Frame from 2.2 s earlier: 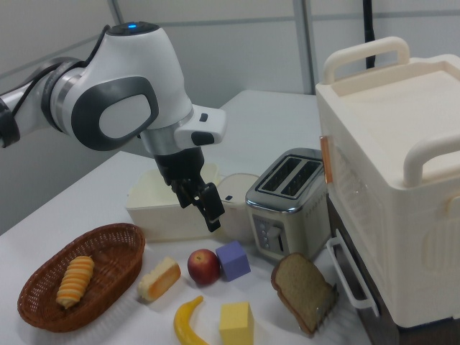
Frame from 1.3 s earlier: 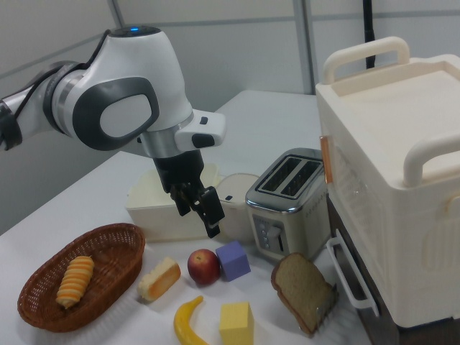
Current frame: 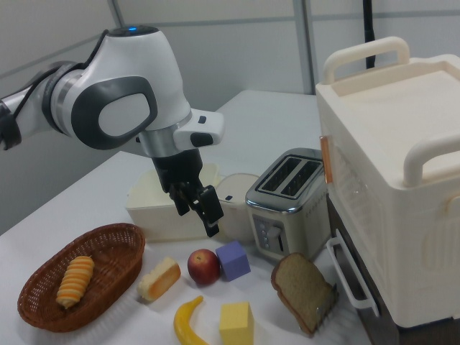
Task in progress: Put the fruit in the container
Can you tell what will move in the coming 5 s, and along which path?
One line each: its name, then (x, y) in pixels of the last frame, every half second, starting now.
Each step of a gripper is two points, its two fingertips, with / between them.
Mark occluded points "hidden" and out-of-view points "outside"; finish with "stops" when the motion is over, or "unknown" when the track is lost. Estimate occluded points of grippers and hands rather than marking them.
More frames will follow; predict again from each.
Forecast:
gripper: (213, 233)/(187, 214) (214, 234)/(187, 215) (205, 246)/(178, 228) (192, 266)/(166, 249) (187, 274)/(153, 266) (191, 290)/(150, 292) (195, 295)/(155, 302) (203, 300)/(167, 306) (203, 307)/(168, 311) (201, 314)/(166, 317) (197, 324)/(171, 326)

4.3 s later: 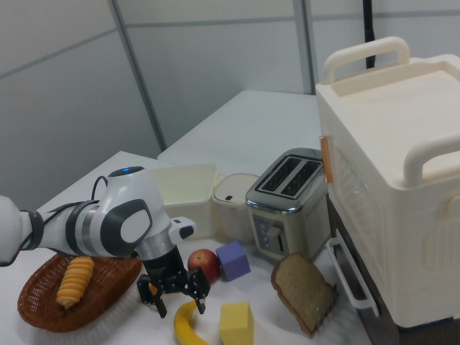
yellow banana: (185, 329) (185, 330) (185, 330) (185, 298) (185, 248) (182, 218) (177, 192) (172, 168) (172, 170) (172, 169) (174, 162)
gripper: (202, 311)/(166, 315) (201, 320)/(166, 323) (191, 326)/(178, 327) (196, 307)/(183, 307) (195, 240)/(184, 239) (177, 181)/(167, 179) (177, 166)/(168, 164) (177, 151)/(167, 149) (177, 148)/(168, 146) (176, 155)/(167, 153) (177, 148)/(168, 146)

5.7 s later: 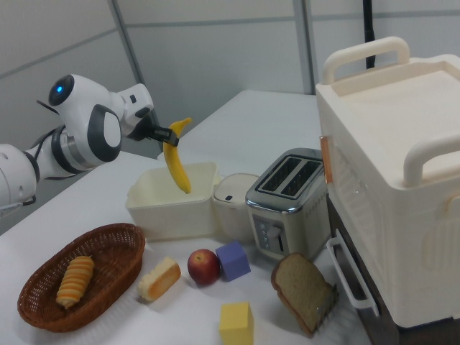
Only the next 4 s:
yellow banana: (175, 156) (173, 175) (172, 194) hidden hidden hidden hidden hidden hidden
gripper: (177, 143)/(168, 141) (180, 149)/(171, 148) (182, 152)/(166, 151) (185, 152)/(161, 151) (179, 152)/(157, 149) (155, 175)/(136, 167) (182, 220)/(164, 200) (189, 234)/(170, 211) (191, 236)/(172, 212)

